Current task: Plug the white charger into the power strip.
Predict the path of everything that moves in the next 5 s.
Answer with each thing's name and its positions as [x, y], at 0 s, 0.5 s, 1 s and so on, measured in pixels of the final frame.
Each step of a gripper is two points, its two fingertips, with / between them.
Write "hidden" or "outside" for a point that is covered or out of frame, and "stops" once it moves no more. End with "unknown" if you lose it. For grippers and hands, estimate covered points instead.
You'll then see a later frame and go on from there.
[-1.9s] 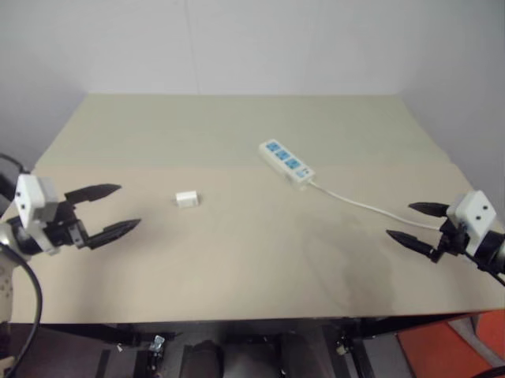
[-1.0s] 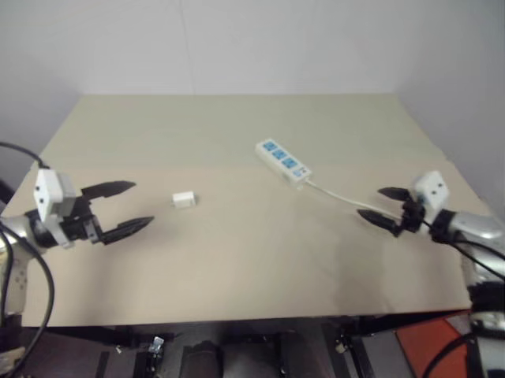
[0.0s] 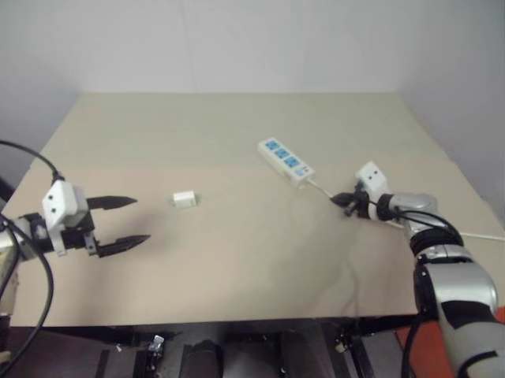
white power strip with blue sockets: [286, 163] [286, 189] [285, 191] [285, 191] [276, 209] [267, 226] [253, 242] [231, 243] stops
left gripper: [137, 201]/[151, 235] [137, 202]/[151, 237] [141, 202]/[153, 235] [140, 200]/[153, 233] [147, 188]/[162, 220] [153, 176]/[172, 208] [167, 160]/[188, 190] [184, 168]/[188, 198] [188, 184]/[190, 210] [190, 187]/[193, 210] [191, 191]/[194, 205]
right gripper: [331, 198]/[330, 200] [332, 232]/[330, 236] [332, 197]/[310, 213] [314, 199]/[290, 210] [305, 210]/[286, 227] [296, 222]/[282, 243] [282, 231]/[275, 258] [260, 230]/[254, 258] stops

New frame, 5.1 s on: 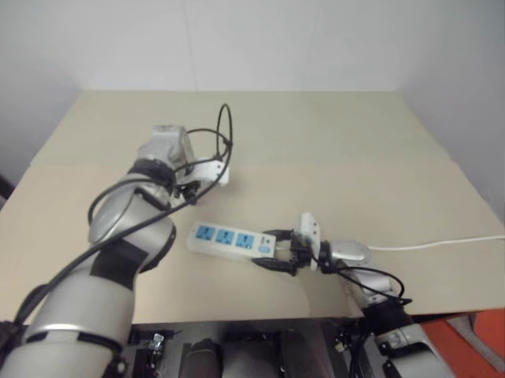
white charger: [184, 197] [196, 191] [234, 208] [238, 227] [240, 236] [243, 236] [246, 237] [246, 240] [246, 242] [246, 245] [246, 246]
left gripper: [191, 192]/[194, 204] [204, 186]/[206, 198] [240, 194]/[241, 206] [244, 212]/[244, 224] [246, 221]/[246, 232] [249, 221]/[248, 232] [252, 222]/[251, 232] [252, 226]/[252, 237] [250, 229]/[248, 243] [245, 229]/[243, 249] [240, 229]/[237, 258]

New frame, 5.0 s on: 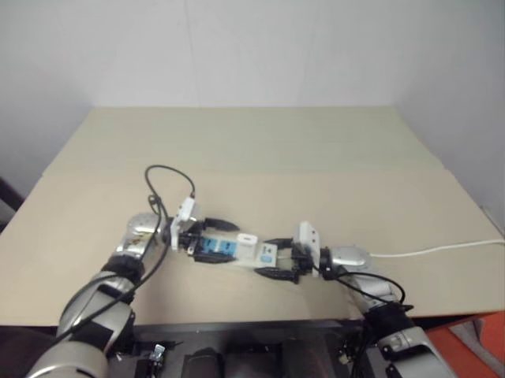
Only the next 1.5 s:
left gripper: [240, 229]/[237, 258] [207, 217]/[206, 249] [166, 212]/[170, 245] [153, 216]/[158, 250]
right gripper: [263, 242]/[253, 269] [269, 242]/[261, 274] [300, 242]/[295, 274] [328, 238]/[326, 272]

